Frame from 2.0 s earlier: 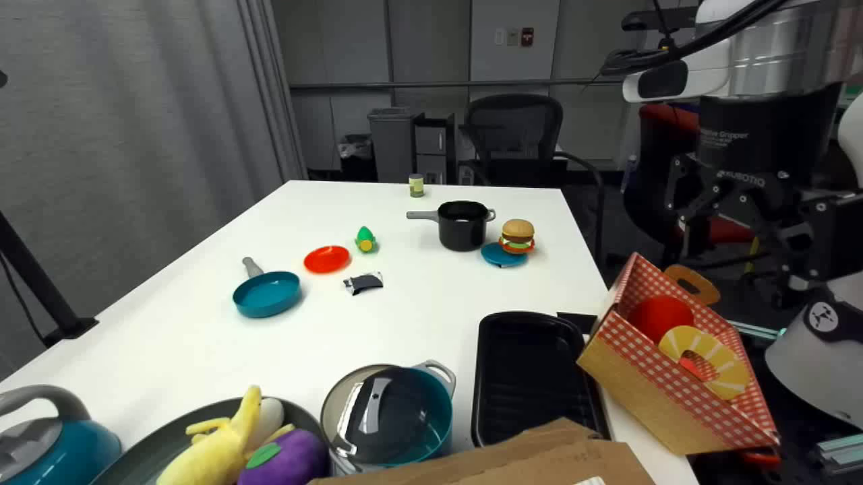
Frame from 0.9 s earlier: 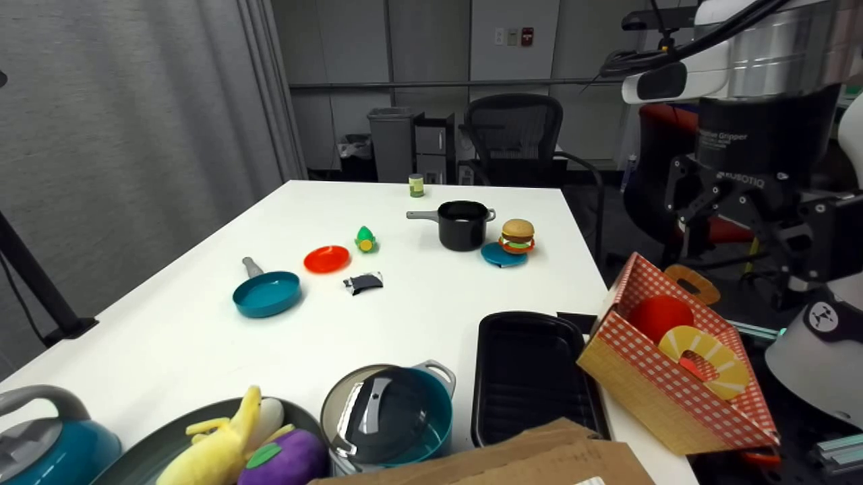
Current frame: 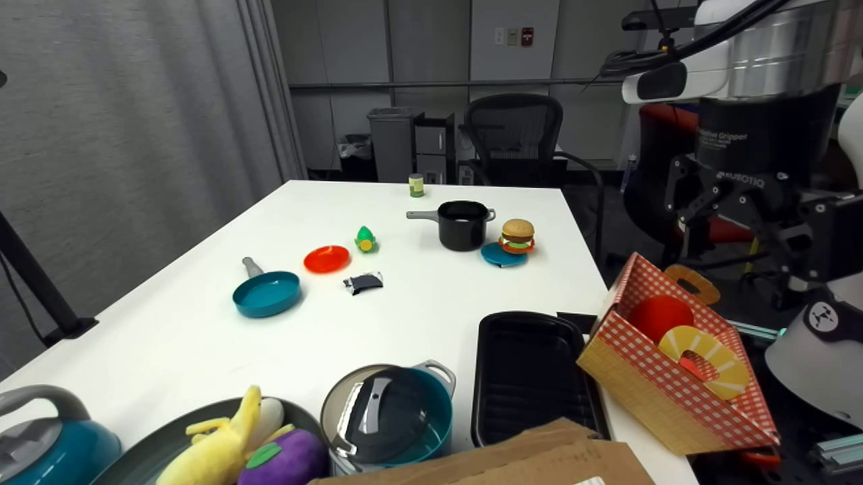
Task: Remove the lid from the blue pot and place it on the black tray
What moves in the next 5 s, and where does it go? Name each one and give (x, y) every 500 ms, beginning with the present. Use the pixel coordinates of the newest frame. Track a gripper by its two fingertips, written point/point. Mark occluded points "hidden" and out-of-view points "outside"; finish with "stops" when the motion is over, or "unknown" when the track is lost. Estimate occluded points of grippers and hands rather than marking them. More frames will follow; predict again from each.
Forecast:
black two-finger gripper: (685, 257)/(781, 307) (682, 260)/(778, 310) (672, 263)/(769, 315) (641, 259)/(730, 314) (592, 260)/(661, 322) (531, 274)/(586, 341) (476, 288)/(526, 356) (439, 302)/(493, 365) (423, 313)/(488, 366) (406, 325)/(483, 366) (397, 334)/(479, 369)

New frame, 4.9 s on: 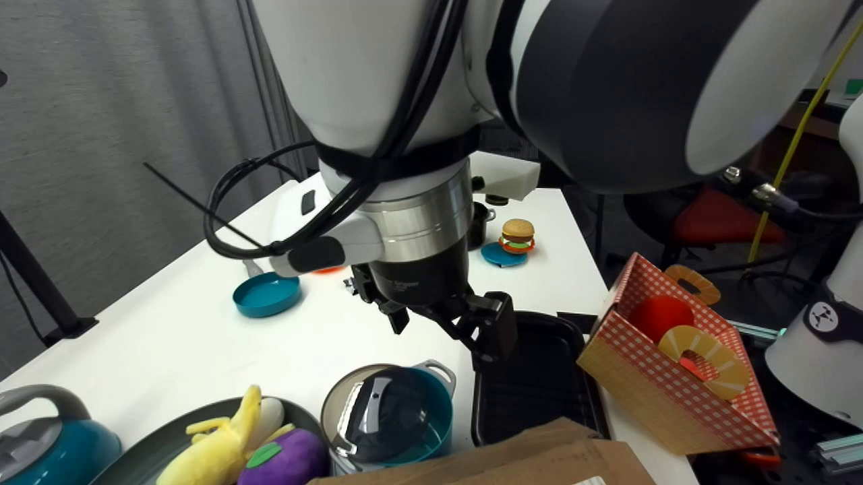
black two-finger gripper: (398, 333)/(480, 369) (393, 336)/(476, 369) (390, 339)/(476, 368) (385, 343)/(473, 367) (382, 345)/(471, 368) (380, 347)/(469, 369) (370, 356)/(462, 376) (355, 371)/(450, 390) (348, 382)/(446, 399) stops

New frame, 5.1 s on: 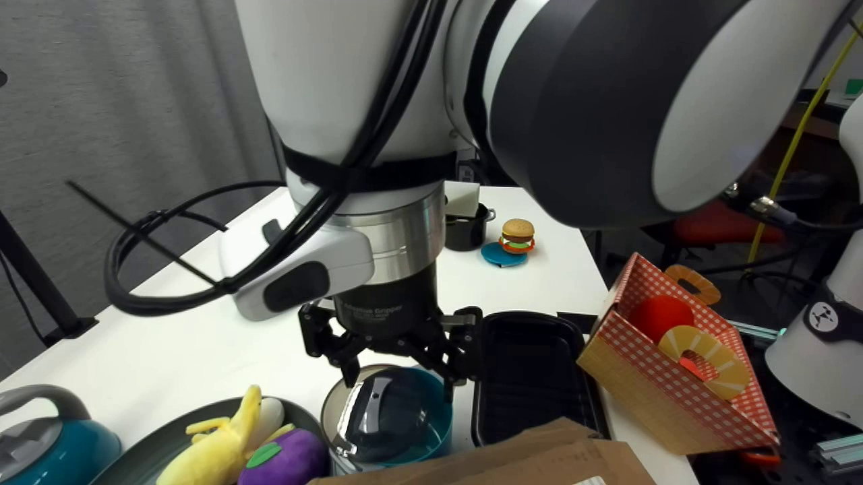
black two-finger gripper: (351, 387)/(449, 403) (358, 386)/(456, 401) (365, 386)/(463, 399) (373, 385)/(470, 401) (385, 385)/(482, 411) (421, 413)/(524, 444) (459, 453)/(578, 481) (442, 418)/(543, 452) (412, 387)/(499, 426) (404, 398)/(456, 426) (396, 410)/(414, 426)

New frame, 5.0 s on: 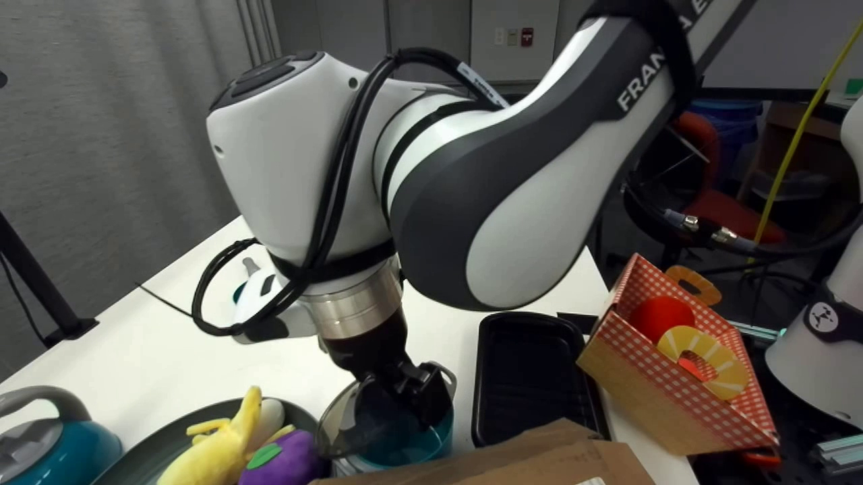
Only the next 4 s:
glass pot lid: (363, 416) (358, 422) (355, 405) (388, 334) (476, 272) (523, 334) (531, 365) stops
black two-finger gripper: (396, 410)/(414, 426) (386, 394)/(405, 409) (385, 366)/(402, 380) (420, 305)/(435, 316) (507, 254)/(521, 266) (564, 247)/(582, 269) (576, 237)/(615, 286) (584, 249)/(640, 304) (585, 251)/(642, 309)

